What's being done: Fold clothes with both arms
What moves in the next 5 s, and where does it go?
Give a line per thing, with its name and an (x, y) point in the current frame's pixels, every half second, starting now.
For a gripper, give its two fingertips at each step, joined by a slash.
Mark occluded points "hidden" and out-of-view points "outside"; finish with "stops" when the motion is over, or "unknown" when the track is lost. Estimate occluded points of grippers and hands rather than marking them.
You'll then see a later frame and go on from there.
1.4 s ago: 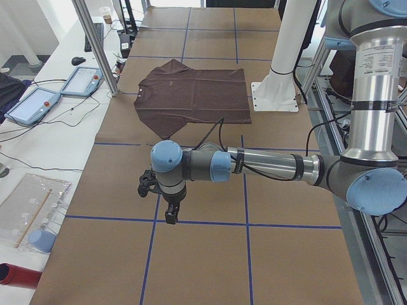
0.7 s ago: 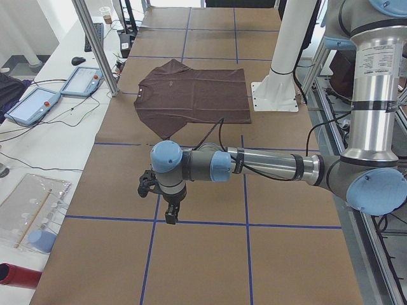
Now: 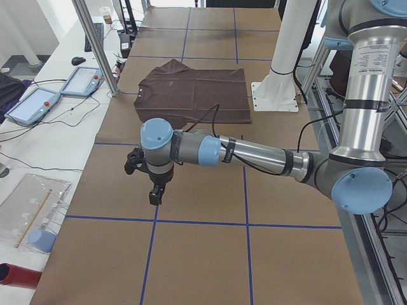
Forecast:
robot's left gripper: (152, 195)/(162, 174) (141, 182)/(152, 162) (142, 180)/(153, 161) (142, 180)/(153, 161) (142, 180)/(153, 162) (142, 180)/(153, 162) (141, 180)/(152, 161) (141, 179)/(152, 160) stops
robot's right gripper: (190, 13)/(189, 8) (180, 33)/(178, 28) (170, 51)/(170, 45) (172, 61)/(172, 55) (174, 64)/(174, 58) (174, 64)/(174, 58) (174, 63)/(174, 60) (173, 62)/(173, 62) (169, 63)/(169, 62) (169, 73)/(169, 73) (170, 81)/(170, 79)

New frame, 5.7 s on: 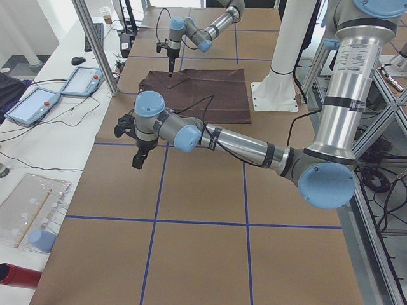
robot's left gripper: (145, 158)/(153, 141) (163, 142)/(164, 127) (165, 137)/(165, 124) (163, 140)/(163, 127) (162, 143)/(162, 130) (163, 143)/(163, 131) (164, 141)/(164, 132) (164, 135)/(164, 134) (165, 121)/(165, 121) (167, 101)/(167, 101) (169, 96)/(169, 96)
robot's right gripper: (170, 72)/(171, 65) (177, 57)/(175, 51) stops

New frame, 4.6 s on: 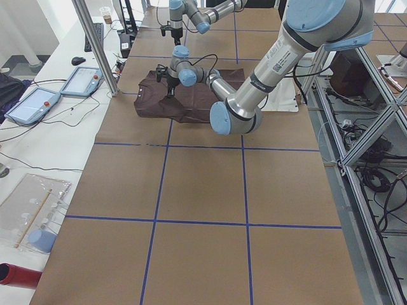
robot's left gripper: (168, 99)/(168, 98) (168, 97)/(168, 96) (170, 97)/(170, 90) (181, 101)/(182, 89) (190, 100)/(191, 88) (195, 98)/(196, 86) (195, 97)/(197, 84) (195, 98)/(197, 86) (195, 98)/(197, 86) (197, 100)/(198, 88) (225, 110)/(221, 99)
robot's right gripper: (179, 58)/(178, 52) (179, 58)/(177, 52) (180, 57)/(179, 52) (196, 61)/(196, 55) (222, 68)/(222, 62) (237, 74)/(237, 68) (239, 74)/(239, 68) (240, 73)/(240, 69) (240, 72)/(240, 71) (240, 71)/(240, 71) (240, 67)/(240, 67)

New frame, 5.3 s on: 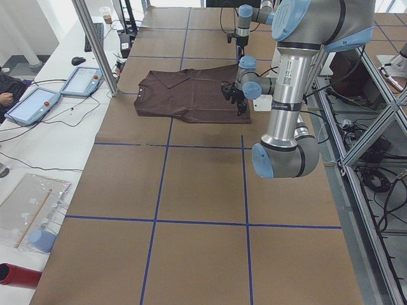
dark brown T-shirt: (193, 95) (194, 95) (194, 95) (194, 95) (194, 95) (194, 95) (194, 95) (196, 95) (201, 94) (206, 94) (203, 95)
robot's left gripper: (242, 117)/(236, 106) (251, 123)/(244, 114) (252, 128)/(246, 118) (252, 126)/(246, 117) (251, 126)/(247, 119) (251, 125)/(248, 120) (250, 123)/(248, 120) (249, 119)/(249, 119) (254, 108)/(254, 107) (264, 98)/(264, 98) (240, 94)/(240, 94)
robot's right gripper: (239, 65)/(239, 65) (239, 64)/(239, 64) (238, 64)/(238, 64) (238, 64)/(238, 64) (238, 64)/(237, 64) (237, 63)/(237, 63) (237, 63)/(237, 63) (237, 63)/(237, 63) (242, 59)/(242, 59) (249, 53)/(249, 53) (228, 55)/(228, 55)

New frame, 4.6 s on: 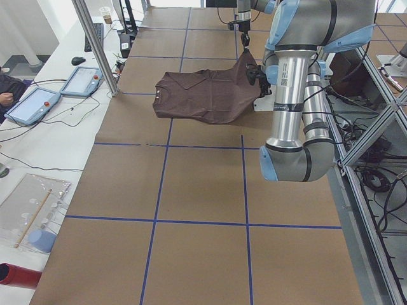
dark brown T-shirt: (207, 94) (201, 95) (194, 95) (190, 96) (185, 96) stops
robot's left gripper: (261, 97)/(261, 97) (231, 96)/(231, 96) (212, 102)/(212, 102) (195, 106)/(195, 105) (173, 109)/(173, 109) (165, 112)/(165, 112) (163, 116)/(163, 116) (160, 117)/(160, 117) (159, 116)/(159, 116) (159, 116)/(159, 115) (160, 115)/(159, 105)
robot's right gripper: (245, 54)/(245, 54) (220, 55)/(220, 55) (198, 55)/(198, 55) (183, 55)/(183, 55) (176, 57)/(176, 57) (173, 60)/(173, 60) (168, 62)/(168, 62) (164, 63)/(164, 62) (163, 63)/(163, 63) (163, 63)/(163, 62) (169, 64)/(168, 59)

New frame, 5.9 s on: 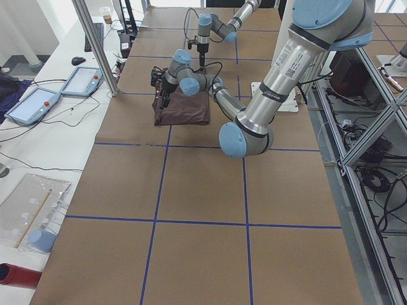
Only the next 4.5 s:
dark brown T-shirt: (182, 97) (182, 97) (183, 97) (193, 92) (203, 87) (211, 85) (213, 85) stops
robot's left gripper: (161, 109)/(161, 97) (161, 109)/(161, 97) (161, 109)/(161, 97) (161, 108)/(161, 96) (163, 108)/(163, 96) (166, 107)/(166, 95) (178, 107)/(178, 95) (203, 110)/(197, 98) (219, 112)/(211, 103) (225, 114)/(217, 105)
robot's right gripper: (201, 72)/(201, 66) (205, 73)/(205, 69) (205, 73)/(204, 71) (205, 71)/(205, 71) (226, 66)/(226, 66) (253, 63)/(253, 63) (249, 65)/(244, 63) (224, 60)/(218, 56) (204, 56)/(199, 52) (202, 55)/(197, 51)

